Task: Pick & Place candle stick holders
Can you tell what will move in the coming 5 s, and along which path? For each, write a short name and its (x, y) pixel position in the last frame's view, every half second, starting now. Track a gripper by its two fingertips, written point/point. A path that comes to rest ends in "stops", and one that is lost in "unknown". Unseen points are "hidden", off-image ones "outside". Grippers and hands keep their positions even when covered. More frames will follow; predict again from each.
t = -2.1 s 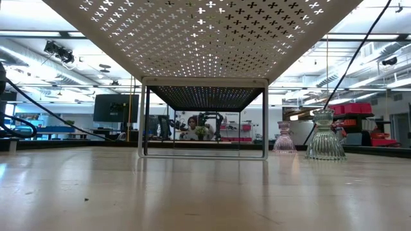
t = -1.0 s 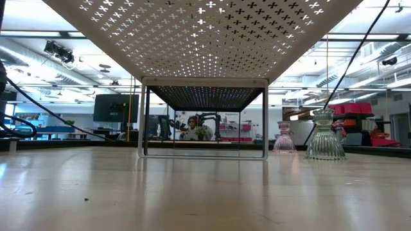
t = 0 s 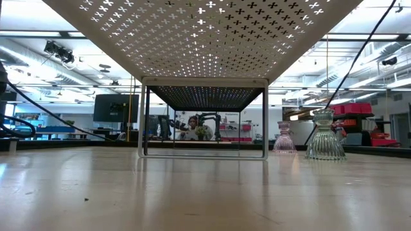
robot's left gripper: (207, 7)/(210, 3) (178, 14)/(180, 10) (162, 29)/(163, 24) (171, 42)/(172, 37) (185, 57)/(186, 52) (193, 64)/(194, 59) (195, 61)/(195, 55) (195, 61)/(196, 56) (202, 66)/(203, 61) (202, 72)/(203, 66) (202, 76)/(203, 67)

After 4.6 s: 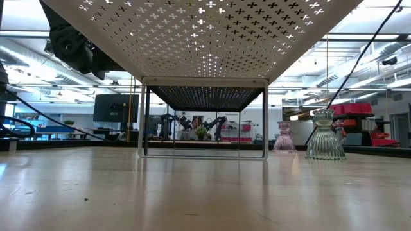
robot's left gripper: (202, 75)/(203, 67) (202, 76)/(203, 67) (202, 76)/(203, 68) (198, 76)/(199, 67) (198, 74)/(200, 65) (199, 74)/(200, 62) (197, 57)/(197, 42) (178, 6)/outside (175, 8)/outside stops
robot's right gripper: outside outside outside outside outside outside outside outside (324, 64)/(324, 64) (342, 87)/(342, 89) (341, 104)/(339, 111)

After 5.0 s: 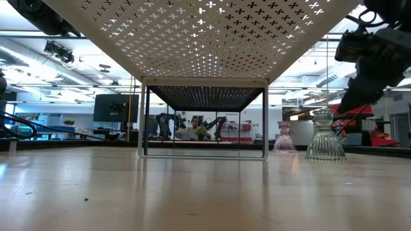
green ribbed glass candlestick holder: (325, 135) (322, 135) (319, 135) (313, 135) (306, 134) (304, 130) (305, 103) (304, 67) hidden hidden hidden
robot's left gripper: (175, 9)/outside (175, 8)/outside (175, 8)/outside (175, 8)/outside (175, 8)/outside (175, 8)/outside (175, 8)/outside (176, 11)/outside (178, 6)/outside outside outside
robot's right gripper: (341, 104)/(339, 111) (331, 115)/(331, 122) (323, 115)/(325, 120) (313, 120)/(316, 125) (304, 129)/(307, 131) (300, 127)/(302, 128) (301, 107)/(302, 108) (299, 33)/(300, 36) outside outside outside

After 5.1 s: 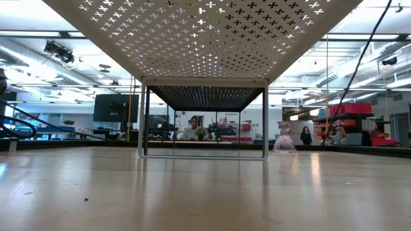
robot's left gripper: outside outside outside outside outside (212, 3)/outside (201, 18)/(202, 12) (192, 38)/(195, 34) (191, 61)/(194, 58) (192, 78)/(196, 75) (191, 82)/(195, 79)

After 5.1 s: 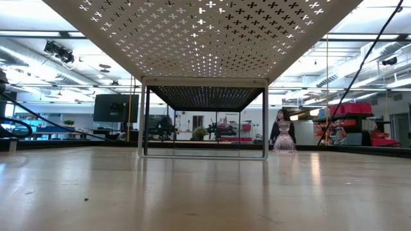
robot's left gripper: (192, 82)/(195, 79) (195, 88)/(198, 85) (194, 88)/(197, 85) (193, 88)/(197, 84) (193, 86)/(197, 81) (192, 86)/(198, 80) (194, 84)/(201, 77) (195, 71)/(202, 63) (185, 30)/(189, 18) (169, 23)/(172, 10) (166, 29)/(169, 17)
robot's right gripper: outside outside outside outside outside outside outside outside (300, 27)/(300, 27) (307, 77)/(307, 77) (292, 100)/(296, 101)

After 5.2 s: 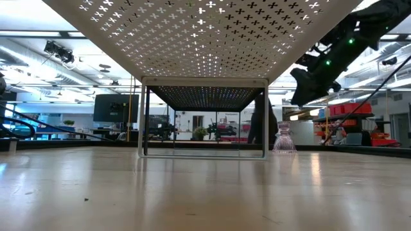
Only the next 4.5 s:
pink ribbed glass candlestick holder: (284, 137) (284, 137) (283, 137) (283, 137) (282, 137) (277, 137) (275, 137) (275, 137) (273, 137) (268, 137)
robot's right gripper: (292, 104)/(298, 105) (278, 114)/(290, 117) (274, 120)/(287, 122) (278, 122)/(291, 123) (274, 126)/(288, 126) (276, 130)/(283, 131) (279, 133)/(281, 133) (273, 133)/(283, 133) (266, 122)/(281, 124) (255, 126)/(270, 128)

